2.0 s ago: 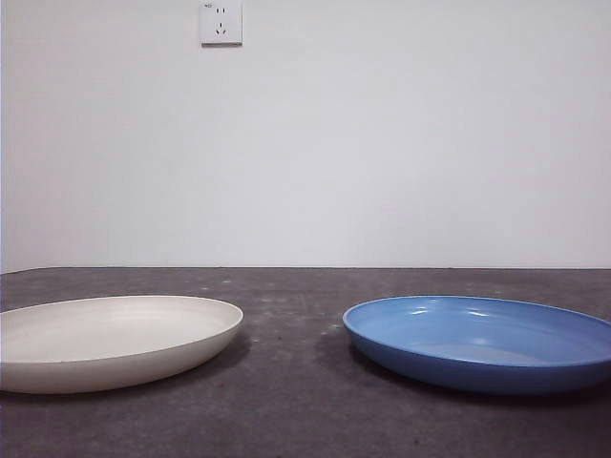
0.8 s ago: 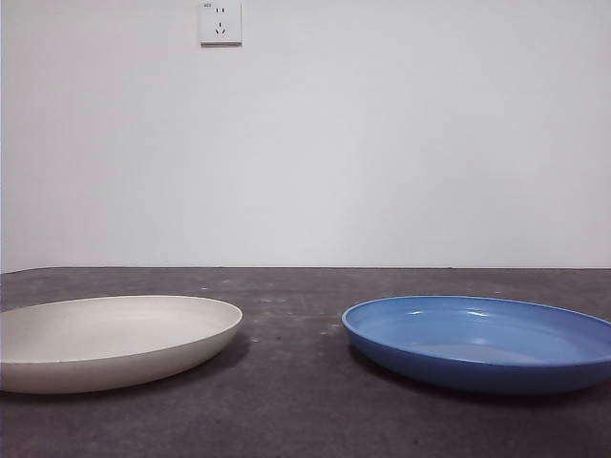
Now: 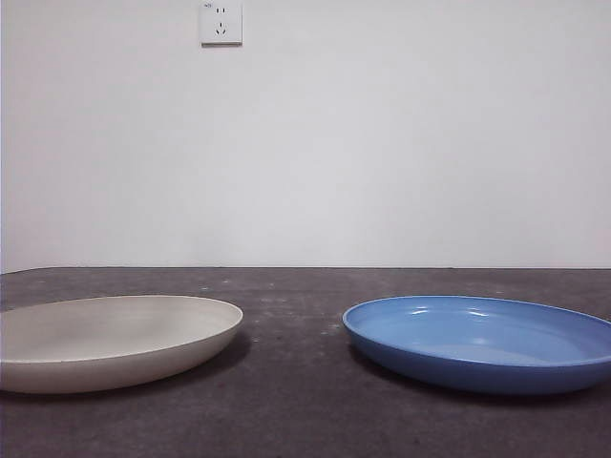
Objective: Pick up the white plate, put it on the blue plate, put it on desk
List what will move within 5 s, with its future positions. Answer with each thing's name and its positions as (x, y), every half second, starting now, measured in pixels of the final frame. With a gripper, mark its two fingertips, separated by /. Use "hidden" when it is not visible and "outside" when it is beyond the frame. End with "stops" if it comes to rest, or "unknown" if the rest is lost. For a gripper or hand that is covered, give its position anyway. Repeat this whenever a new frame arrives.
left gripper: outside outside outside outside outside (69, 151)/(0, 186) (62, 253)/(0, 289) (68, 283)/(0, 320) (55, 296)/(0, 326) (32, 311)/(0, 332) (13, 332)/(0, 345)

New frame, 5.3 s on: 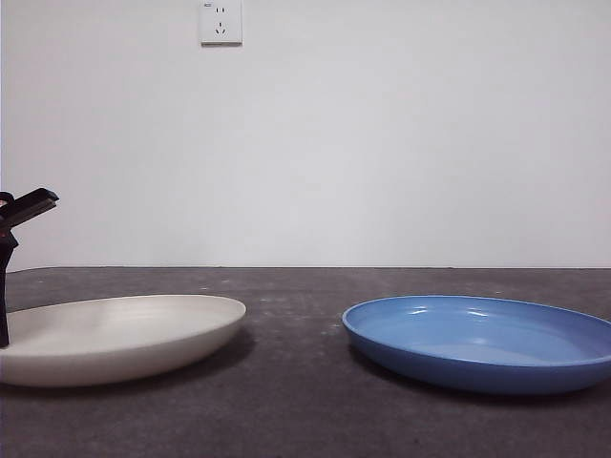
white plate: (108, 340) (118, 306) (167, 240) (280, 180) (393, 190) (461, 256) (479, 295) (484, 321) (484, 321) (477, 320) (472, 320)
left gripper: (5, 347)/(0, 357) (11, 303)/(4, 318) (58, 225)/(45, 244) (169, 167)/(156, 186) (271, 178)/(267, 204) (331, 238)/(326, 260) (350, 273)/(341, 290) (358, 296)/(346, 308) (367, 295)/(346, 308) (394, 287)/(338, 310) (414, 243)/(328, 284)

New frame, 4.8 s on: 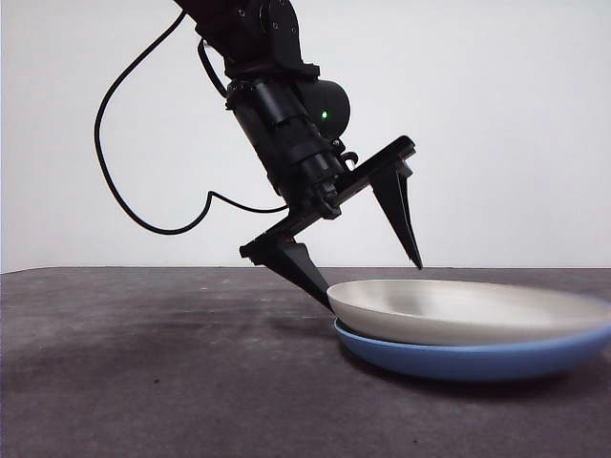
left gripper: (421, 268)/(333, 311) (403, 199)/(319, 236) (389, 152)/(297, 194) (359, 3)/(269, 14) outside outside outside outside outside outside outside
right gripper: outside outside outside outside outside outside outside outside (545, 117)/(609, 141) (528, 242)/(609, 266) (519, 294)/(609, 320)

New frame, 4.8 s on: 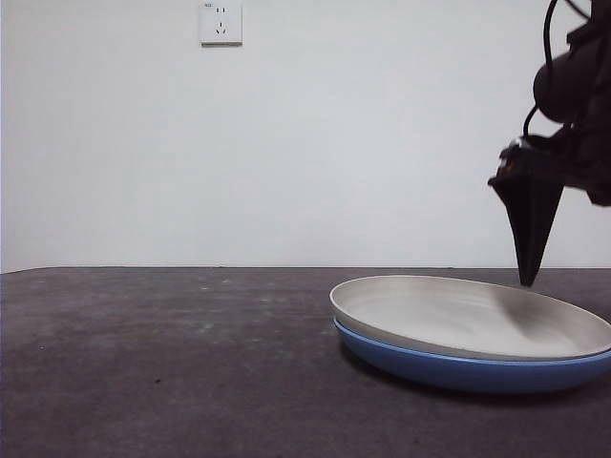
white plate: (472, 323) (472, 323) (471, 323) (458, 316) (434, 302) (375, 272) (320, 302) (297, 331) (300, 338) (305, 339) (305, 339)
blue plate: (475, 345) (475, 345) (475, 345) (463, 338) (439, 322) (377, 292) (323, 324) (300, 354) (304, 362) (309, 363) (309, 363)
right gripper: (526, 286)/(609, 311) (509, 307)/(609, 334) (558, 332)/(590, 333) (557, 323)/(586, 320) (542, 308)/(568, 302) (482, 282)/(507, 275) (438, 308)/(463, 302) (421, 336)/(446, 329) (425, 345)/(451, 337) (423, 340)/(468, 354) (431, 221)/(527, 247)

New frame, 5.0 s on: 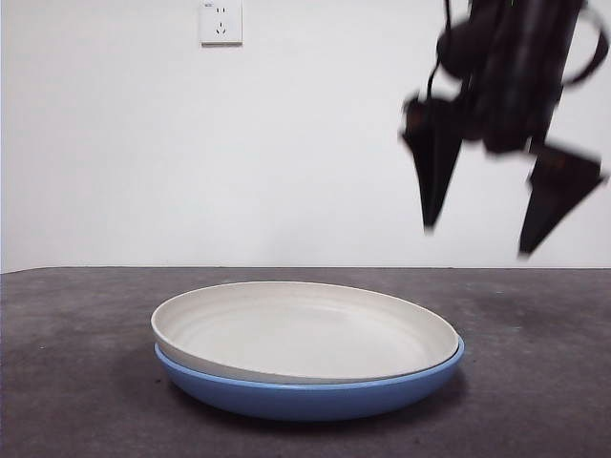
right gripper: (429, 230)/(524, 256) (485, 13)/(589, 52) outside outside outside outside outside outside outside outside outside

